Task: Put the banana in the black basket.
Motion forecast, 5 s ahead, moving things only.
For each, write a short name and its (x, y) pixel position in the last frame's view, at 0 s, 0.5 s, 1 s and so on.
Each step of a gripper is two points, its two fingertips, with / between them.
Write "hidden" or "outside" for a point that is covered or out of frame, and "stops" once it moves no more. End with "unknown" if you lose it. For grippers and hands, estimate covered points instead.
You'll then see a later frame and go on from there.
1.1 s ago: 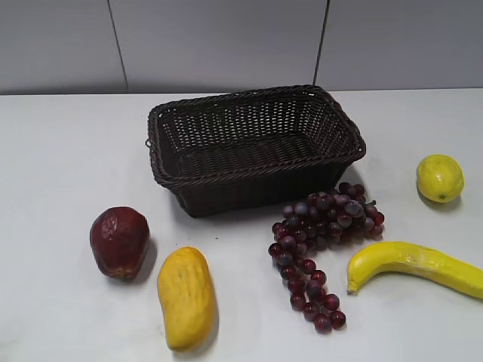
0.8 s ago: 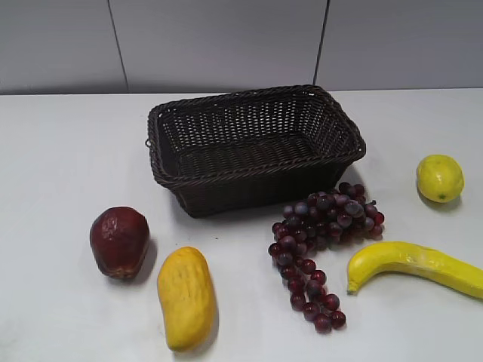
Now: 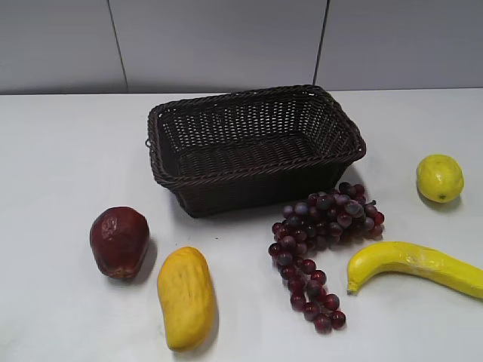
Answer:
yellow banana: (417, 265) (417, 265) (417, 265) (417, 265) (417, 265) (417, 265) (419, 240) (421, 195) (423, 150) (365, 75) (277, 68)
robot's right gripper: outside outside outside (461, 278)/(473, 235) (443, 284)/(449, 241) (436, 289)/(439, 249) (433, 276)/(435, 255) (435, 268)/(437, 246) (444, 164)/(450, 140) (396, 43)/(404, 18) (282, 78)/(286, 57)

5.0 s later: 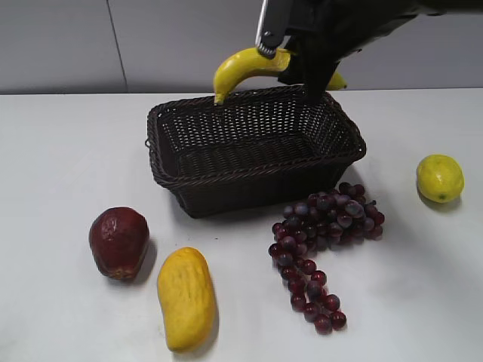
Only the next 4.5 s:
yellow banana: (277, 68) (256, 118) (256, 138) (257, 149) stops
robot's right gripper: (282, 78)/(286, 57) (260, 130)/(263, 112) (258, 142)/(264, 106) (271, 105)/(293, 78) (438, 108)/(479, 99) outside outside outside stops

